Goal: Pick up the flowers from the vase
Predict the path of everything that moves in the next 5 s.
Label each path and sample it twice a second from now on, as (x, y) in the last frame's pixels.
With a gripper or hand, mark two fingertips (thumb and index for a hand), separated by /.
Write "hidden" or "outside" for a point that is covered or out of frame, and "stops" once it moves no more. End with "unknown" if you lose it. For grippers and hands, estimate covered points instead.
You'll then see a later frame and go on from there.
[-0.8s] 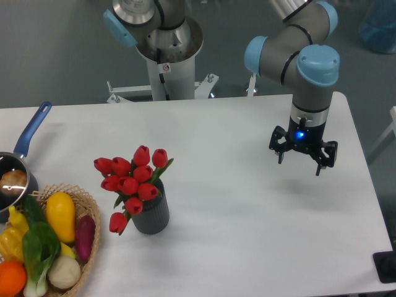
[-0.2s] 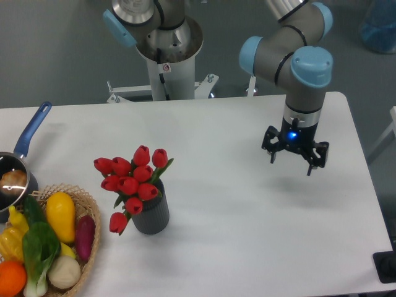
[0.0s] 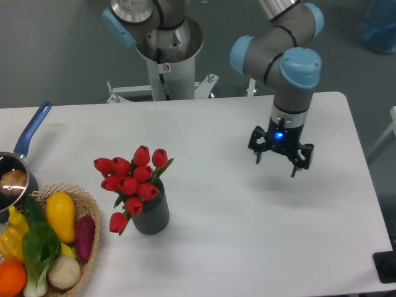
red tulip bouquet: (132, 184) (132, 184) (132, 184) (132, 184) (132, 184) (132, 184) (132, 184) (130, 183) (130, 183) (134, 184) (132, 172)
gripper: (296, 174)/(263, 162) (258, 177)/(227, 163) (226, 192)/(197, 173) (207, 186)/(178, 165) (183, 189)/(156, 166) (163, 192)/(136, 165) (164, 198)/(137, 170) (152, 197)/(125, 167) (137, 189)/(133, 185) (143, 187)/(140, 184) (140, 176)/(138, 174)

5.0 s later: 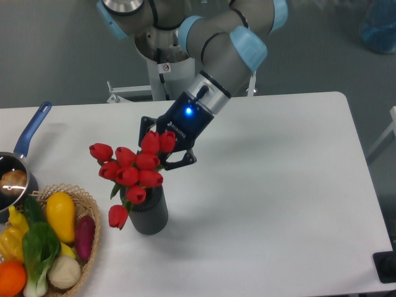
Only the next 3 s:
red tulip bouquet: (132, 172) (134, 157) (132, 136) (197, 136) (262, 135) (287, 158) (301, 171)
dark grey ribbed vase: (145, 204) (145, 204) (145, 204) (145, 204) (145, 204) (137, 185) (132, 174)
human hand: outside outside outside outside (149, 285)/(131, 279) (153, 226)/(121, 217) (155, 192)/(116, 183)
gripper: (140, 176)/(138, 174) (146, 165)/(143, 162) (141, 148)/(137, 145) (170, 133)/(166, 131) (262, 141)/(259, 139) (299, 162)/(296, 161) (315, 161)/(310, 160)

